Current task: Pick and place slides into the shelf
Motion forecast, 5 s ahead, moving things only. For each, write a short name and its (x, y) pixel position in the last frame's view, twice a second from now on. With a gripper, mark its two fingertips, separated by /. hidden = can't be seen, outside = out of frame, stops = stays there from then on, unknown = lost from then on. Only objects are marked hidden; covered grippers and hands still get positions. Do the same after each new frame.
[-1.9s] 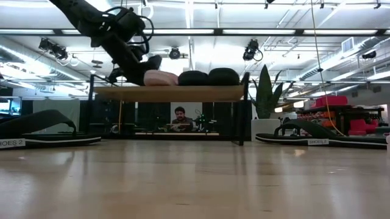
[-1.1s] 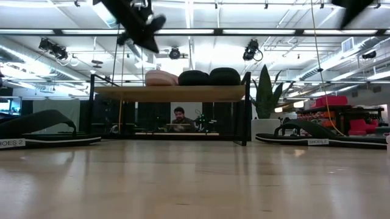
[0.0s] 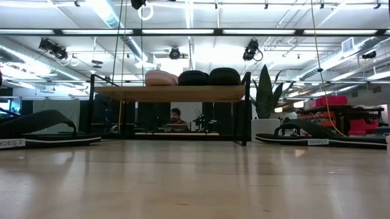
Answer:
pink slide sandal: (389, 143) (375, 147) (378, 144) (382, 140) (385, 137) (385, 137) (366, 137) (366, 140) (357, 138) (342, 137) (329, 140)
robot's left gripper: outside outside outside outside (312, 21)/(323, 11) (326, 29)/(341, 18) (325, 31)/(342, 17) outside (342, 0)/outside (329, 23)/(347, 3) (321, 44)/(338, 25)
robot's right gripper: outside outside (293, 103)/(293, 103) (369, 106)/(369, 106) outside outside (336, 142)/(336, 142) (343, 117)/(343, 117) (346, 161)/(346, 162) (275, 144)/(275, 144) (267, 76)/(267, 76)

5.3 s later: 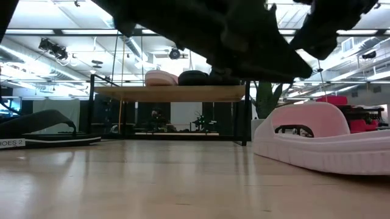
pink slide sandal: (329, 140) (314, 138) (298, 137) (286, 135) (278, 135) (280, 135) (268, 117) (202, 43) (155, 21) (136, 41) (129, 57)
robot's left gripper: (292, 78)/(309, 72) (282, 89)/(298, 89) (273, 113)/(287, 118) (257, 111)/(269, 118) (258, 118)/(269, 124) (269, 122)/(276, 123) (271, 100)/(272, 99) (192, 37)/(192, 37) (150, 11)/(151, 11) (131, 34)/(132, 34) (126, 49)/(126, 49)
robot's right gripper: (290, 48)/(290, 48) (295, 45)/(295, 45) (294, 44)/(294, 45) (295, 45)/(294, 46) (295, 45)/(294, 46) (295, 46)/(294, 46) (297, 48)/(296, 49) (300, 54)/(300, 54) stops

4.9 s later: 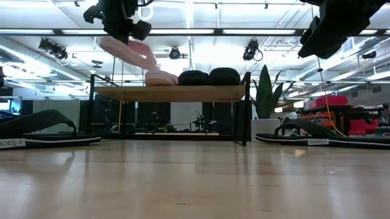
pink slide sandal: (129, 54) (130, 69) (136, 78) (137, 80) (137, 80) (136, 80) (138, 80) (140, 81) stops
wooden shelf with black frame: (170, 107) (170, 107) (176, 108) (177, 108) stops
robot's left gripper: (126, 46)/(126, 47) (127, 61)/(128, 62) (127, 83)/(129, 84) (123, 77)/(129, 82) (133, 63)/(139, 67) (162, 3)/(164, 3) outside outside (151, 2)/(152, 2) (53, 27)/(54, 26) outside
robot's right gripper: (301, 55)/(300, 55) (302, 57)/(302, 57) (302, 57)/(302, 57) (303, 58)/(302, 58) (293, 59)/(293, 59) (255, 90)/(255, 90) (247, 101)/(247, 101) (249, 104)/(249, 104) (251, 98)/(251, 98) (268, 89)/(268, 89) (268, 73)/(268, 73)

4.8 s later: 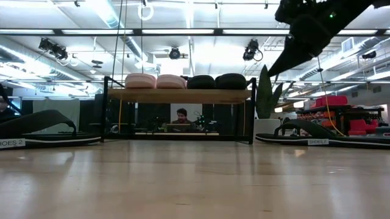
black flip-flop with white stripe: (40, 133) (40, 133) (40, 133) (40, 133) (85, 118) (129, 102) (154, 116) (163, 134) stops
robot's left gripper: outside (4, 101)/(8, 102) (13, 106)/(23, 109) (12, 128)/(22, 132) (41, 126)/(42, 126) (146, 75)/(146, 75) (164, 121)/(165, 120) (179, 129)/(186, 127) (205, 101)/(215, 96) (180, 91)/(181, 91) (150, 127)/(150, 127)

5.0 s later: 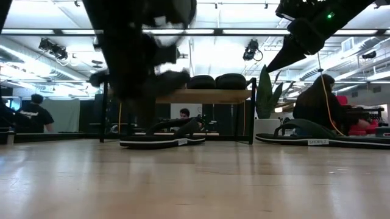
black flip-flop with white stripe: (163, 136) (163, 136) (163, 136) (163, 136) (162, 136) (161, 136) (166, 135) (178, 135) (181, 135) (185, 135) (185, 135)
robot's left gripper: (150, 127)/(150, 127) (138, 130)/(138, 130) (157, 135)/(157, 135) (162, 135)/(162, 135) (182, 145)/(182, 145) (155, 121)/(155, 121) (132, 141)/(133, 141) (153, 143)/(153, 143) (165, 141)/(165, 141) (163, 139)/(163, 139) (177, 106)/(177, 106)
robot's right gripper: (267, 71)/(267, 71) (267, 71)/(268, 71) (267, 71)/(268, 71) (267, 71)/(268, 71) (267, 71)/(267, 71) (268, 73)/(268, 72) (268, 73)/(269, 73) (268, 73)/(268, 73) (268, 73)/(269, 73) (268, 73)/(268, 73) (282, 83)/(282, 82)

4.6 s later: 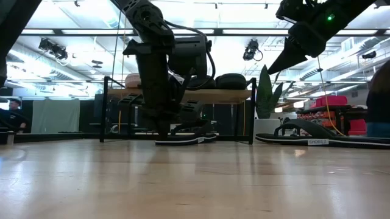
black flip-flop with white stripe: (323, 136) (323, 136) (323, 136) (323, 136) (323, 136) (323, 136) (323, 136) (323, 130) (330, 114) (327, 113) (308, 131)
robot's left gripper: (163, 139)/(163, 139) (187, 89)/(188, 89) (212, 14)/(212, 14) outside outside stops
robot's right gripper: (268, 73)/(268, 73) (296, 90)/(296, 90) (333, 107)/(332, 105) (326, 118)/(326, 116) (319, 123)/(322, 122) (312, 123)/(318, 123) (306, 137)/(311, 137) (314, 129)/(314, 129) (331, 108)/(331, 108) (317, 99)/(318, 99) (276, 127)/(276, 127)

